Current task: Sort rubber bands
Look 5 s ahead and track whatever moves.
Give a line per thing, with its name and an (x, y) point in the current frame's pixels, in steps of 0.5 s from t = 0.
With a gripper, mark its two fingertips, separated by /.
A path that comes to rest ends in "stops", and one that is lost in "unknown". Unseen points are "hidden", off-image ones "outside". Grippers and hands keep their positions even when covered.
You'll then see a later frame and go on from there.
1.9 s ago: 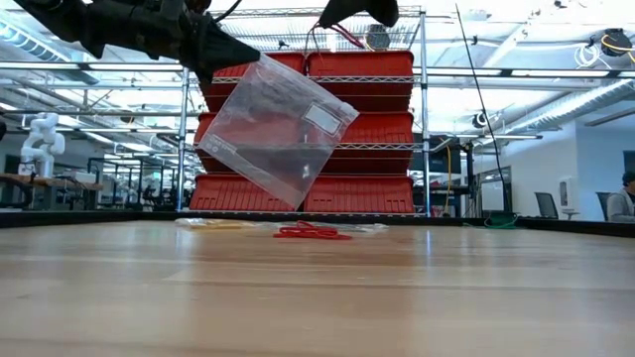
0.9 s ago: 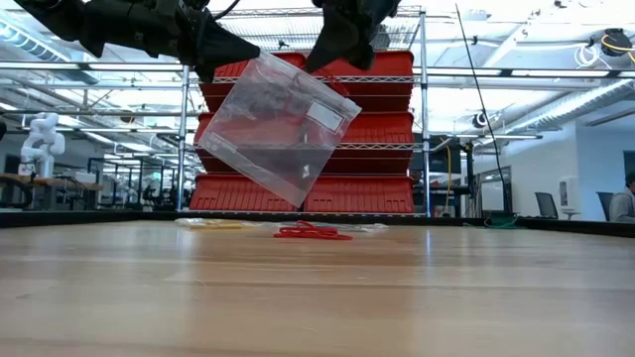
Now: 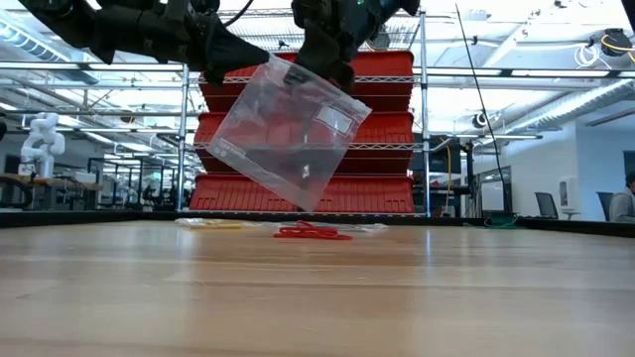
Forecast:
clear zip bag with white label: (289, 131) (280, 136) (266, 142) (260, 144) (259, 145) (258, 146) (258, 147) (259, 149) (260, 150) (261, 152) (268, 140)
red rubber band: (298, 117) (280, 161) (267, 168) (260, 172) (257, 174) (256, 175) (255, 177) (254, 179) (253, 182) (253, 184) (261, 174)
red rubber band: (310, 230) (310, 230) (310, 230) (310, 230) (303, 216) (292, 194) (280, 171) (280, 135) (286, 90) (292, 45) (292, 50)
robot's left gripper: (268, 59)/(268, 59) (268, 66)/(268, 66) (260, 80)/(260, 80) (249, 79)/(249, 79) (248, 82)/(248, 82) (248, 82)/(248, 82) (248, 81)/(248, 81) (248, 80)/(248, 80) (248, 80)/(248, 80) (251, 81)/(251, 81) (254, 71)/(254, 71)
robot's right gripper: (286, 81)/(287, 83) (302, 48)/(306, 63) (347, 104)/(347, 114) (321, 181)/(329, 190) (305, 222)/(314, 228) (288, 194)/(288, 194) (265, 121)/(265, 121) (269, 61)/(269, 61) (278, 4)/(278, 4) outside outside

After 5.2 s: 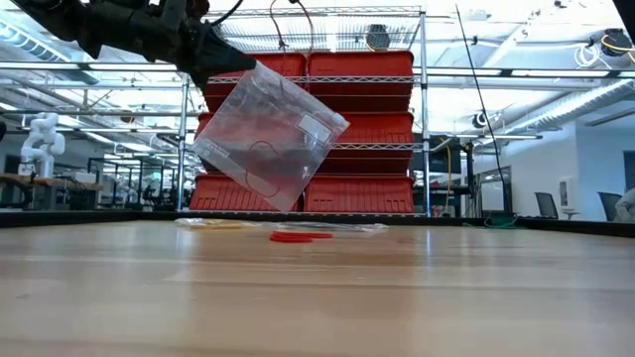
clear zip bag with white label: (271, 136) (275, 129) (276, 125) (274, 126) (272, 128) (270, 130) (263, 140) (251, 140) (246, 140) (243, 140) (240, 141)
red rubber band: (264, 170) (270, 161) (272, 157) (271, 158) (266, 158) (261, 159) (259, 171) (247, 171) (242, 171) (239, 172) (236, 172)
red rubber band: (293, 52) (296, 71) (293, 98) (290, 118) (285, 131) (281, 144) (278, 163) (268, 159) (263, 159) (260, 160) (257, 161)
robot's left gripper: (255, 66)/(255, 66) (257, 58)/(257, 58) (257, 52)/(257, 52) (257, 51)/(257, 51) (257, 49)/(257, 49) (257, 54)/(257, 54) (254, 76)/(254, 76) (242, 71)/(242, 71) (220, 67)/(220, 67) (218, 74)/(218, 74) (218, 73)/(218, 73)
robot's right gripper: outside (292, 21)/(292, 21) (288, 59)/(288, 59) (291, 74)/(291, 74) (276, 81)/(277, 83) (292, 54)/(296, 65) (353, 80)/(352, 82) (317, 170)/(317, 170) (290, 156)/(295, 160) (262, 213)/(293, 222) (293, 253)/(309, 249)

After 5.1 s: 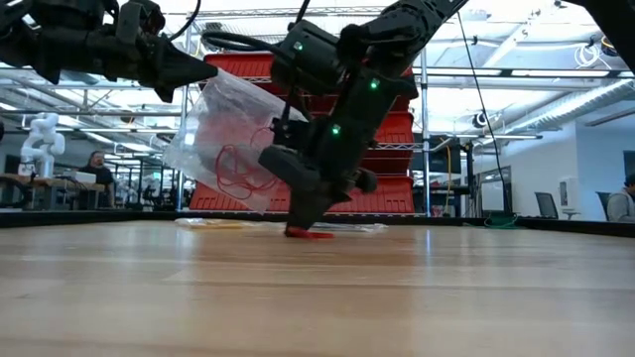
red rubber band: (235, 173) (235, 175) (235, 177) (234, 179) (233, 180) (232, 180) (230, 180) (230, 179) (231, 178) (233, 181) (235, 188)
red rubber band: (256, 162) (257, 165) (258, 168) (259, 172) (257, 172) (256, 173) (254, 174) (249, 175) (250, 170) (252, 175) (253, 183)
red rubber band: (308, 234) (295, 189) (282, 144) (269, 99) (269, 105) (269, 112) (269, 118) (258, 132) (261, 124) (258, 148) (256, 174)
robot's left gripper: (218, 73)/(218, 73) (218, 74)/(218, 74) (221, 86)/(221, 86) (223, 80)/(223, 80) stops
robot's right gripper: (301, 254)/(308, 251) (289, 189)/(289, 189) (253, 52)/(253, 52) (258, 75)/(258, 75) (253, 101)/(253, 101) (263, 71)/(263, 71) (255, 102)/(255, 102) (253, 116)/(258, 119) (245, 92)/(253, 101) (235, 72)/(240, 79) (242, 71)/(246, 76)

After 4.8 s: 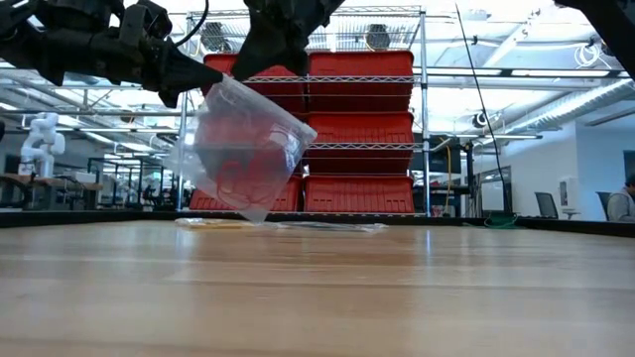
clear zip bag with white label: (241, 149) (240, 156) (233, 165) (214, 188) (213, 191) (177, 231) (177, 231) (183, 231) (296, 230) (296, 237) (296, 241)
red rubber band: (235, 184) (234, 192) (226, 202) (223, 220) (232, 222) (230, 231) (230, 231) (239, 233) (313, 232) (337, 239) (343, 241)
red rubber band: (253, 179) (254, 187) (245, 199) (234, 220) (242, 218) (240, 231) (240, 231) (248, 233) (319, 232) (344, 239) (350, 241)
red rubber band: (255, 169) (258, 182) (249, 196) (237, 218) (246, 215) (244, 230) (244, 230) (252, 232) (314, 232) (339, 238) (345, 239)
robot's left gripper: (223, 79)/(223, 79) (222, 87)/(222, 87) (219, 98)/(219, 98) (209, 129)/(208, 129) (222, 123)/(212, 110) (233, 108)/(226, 95) (219, 153)/(217, 148) (207, 95)/(207, 95) (195, 99)/(195, 99) stops
robot's right gripper: (235, 72)/(238, 76) (279, 78)/(280, 78) (315, 158)/(315, 158) (340, 154)/(340, 154) (346, 156)/(346, 156) (333, 176)/(334, 177) (241, 195)/(243, 197) (218, 221)/(218, 221) (331, 239)/(331, 239) (294, 206)/(294, 206) (271, 241)/(271, 241)

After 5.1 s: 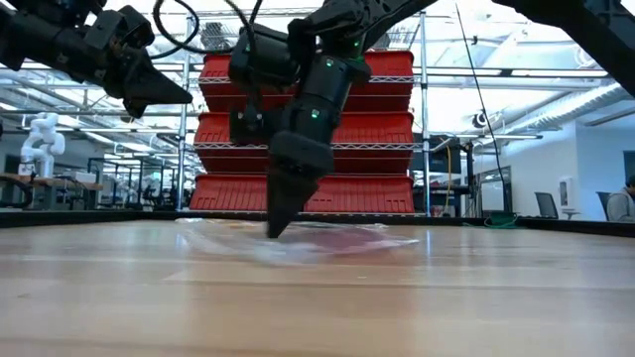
clear zip bag with white label: (296, 241) (317, 241) (338, 241) (359, 241) (361, 240) (348, 202) (322, 127) (317, 75) (314, 36) (315, 49) (316, 62)
red rubber band: (343, 241) (356, 243) (369, 244) (382, 246) (384, 246) (358, 222) (311, 165) (303, 108) (298, 64) (297, 75) (296, 87)
red rubber band: (350, 241) (363, 243) (377, 244) (390, 246) (392, 246) (364, 221) (316, 162) (313, 107) (310, 64) (308, 74) (306, 84)
red rubber band: (345, 239) (354, 241) (362, 242) (371, 244) (373, 244) (350, 218) (310, 157) (306, 101) (302, 59) (301, 69) (300, 79)
robot's left gripper: (193, 103)/(193, 103) (193, 106)/(193, 106) (192, 103)/(192, 103) (188, 103)/(186, 100) (188, 104)/(186, 99) (193, 93)/(191, 88) (204, 52)/(201, 46) (231, 73)/(224, 57) (252, 69)/(249, 52) (256, 43)/(253, 32) (255, 37)/(255, 37)
robot's right gripper: (277, 241)/(277, 241) (405, 242)/(405, 242) (326, 181)/(326, 181) (302, 215)/(307, 225) (293, 232)/(294, 235) (286, 160)/(286, 160) (311, 40)/(311, 40) outside outside outside outside

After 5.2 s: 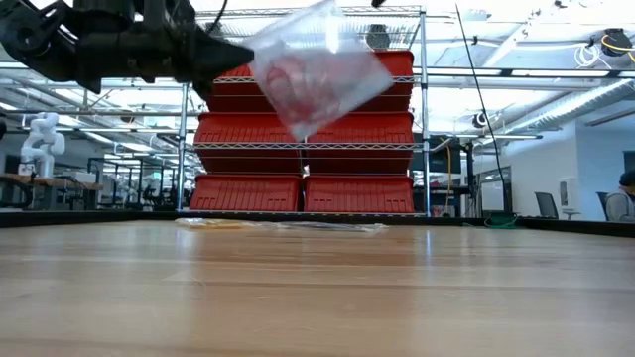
clear zip bag with white label: (316, 67) (305, 129) (299, 150) (299, 150) (301, 149) (295, 144) (280, 141) (276, 144) (273, 142) (266, 170) (258, 213)
red rubber band: (296, 91) (276, 155) (270, 178) (271, 178) (271, 176) (264, 170) (249, 162) (246, 165) (241, 165) (232, 195) (226, 236)
red rubber band: (305, 88) (282, 151) (275, 174) (276, 174) (276, 172) (270, 166) (255, 157) (252, 161) (248, 162) (240, 193) (236, 236)
red rubber band: (300, 83) (279, 145) (272, 168) (273, 168) (274, 166) (268, 160) (253, 151) (251, 155) (246, 155) (238, 188) (233, 234)
robot's left gripper: (255, 56)/(255, 56) (245, 110)/(245, 110) (241, 120)/(241, 120) (242, 118)/(242, 118) (243, 116)/(243, 116) (244, 109)/(244, 109) (234, 95)/(234, 95) (232, 100)/(232, 100) (231, 100)/(231, 100) (214, 104)/(214, 104) (234, 188)/(231, 184)
robot's right gripper: (373, 4)/(373, 4) (293, 52)/(296, 57) (235, 89)/(240, 94) (237, 97)/(240, 100) (239, 102)/(240, 103) (252, 96)/(252, 97) (305, 92)/(305, 92) (335, 100)/(335, 100) (360, 109)/(360, 109) (393, 97)/(393, 97) (399, 169)/(399, 169)

